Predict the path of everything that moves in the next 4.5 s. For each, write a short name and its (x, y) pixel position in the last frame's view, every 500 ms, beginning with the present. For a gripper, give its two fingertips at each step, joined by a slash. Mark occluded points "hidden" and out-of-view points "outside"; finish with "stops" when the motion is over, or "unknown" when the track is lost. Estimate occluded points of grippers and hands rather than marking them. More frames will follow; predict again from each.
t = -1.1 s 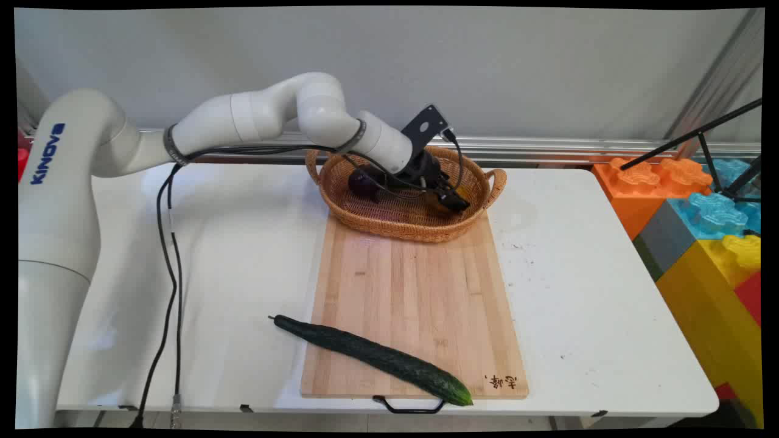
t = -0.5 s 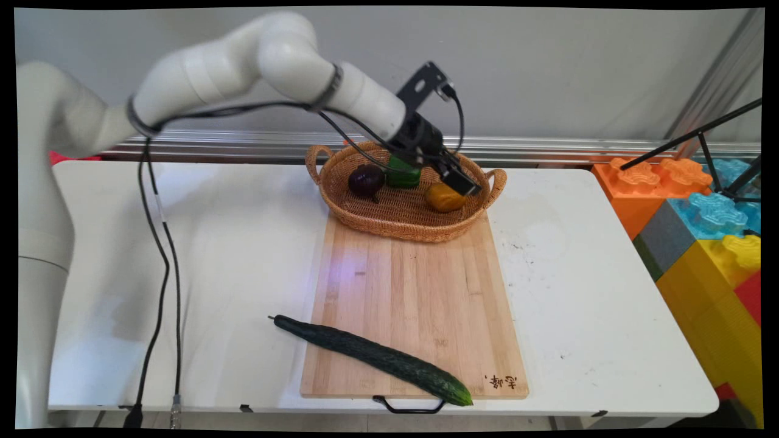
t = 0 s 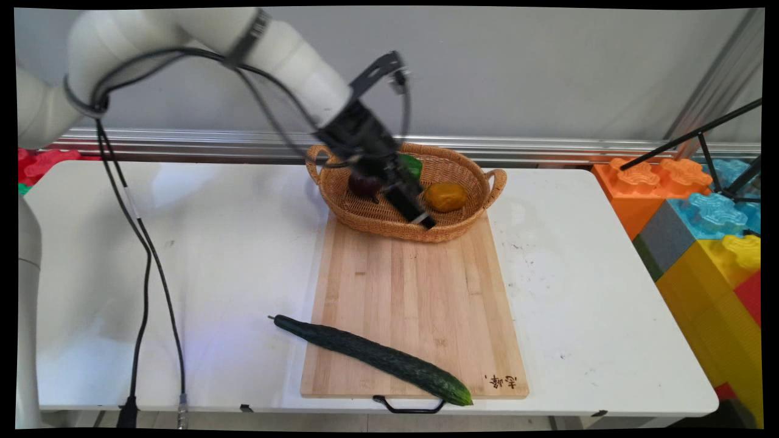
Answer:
long green cucumber: (371, 355) (371, 355) (371, 355) (371, 355) (371, 355) (377, 351) (389, 331) (427, 264) (432, 228) (435, 196)
black robot gripper: (430, 225)/(419, 191) (348, 289)/(363, 245) (319, 346)/(351, 296) (350, 373)/(377, 321) (376, 379)/(397, 338) (387, 368)/(396, 347) (400, 348)/(408, 326) (441, 278)/(445, 258) (445, 240)/(449, 220) (447, 207)/(449, 187)

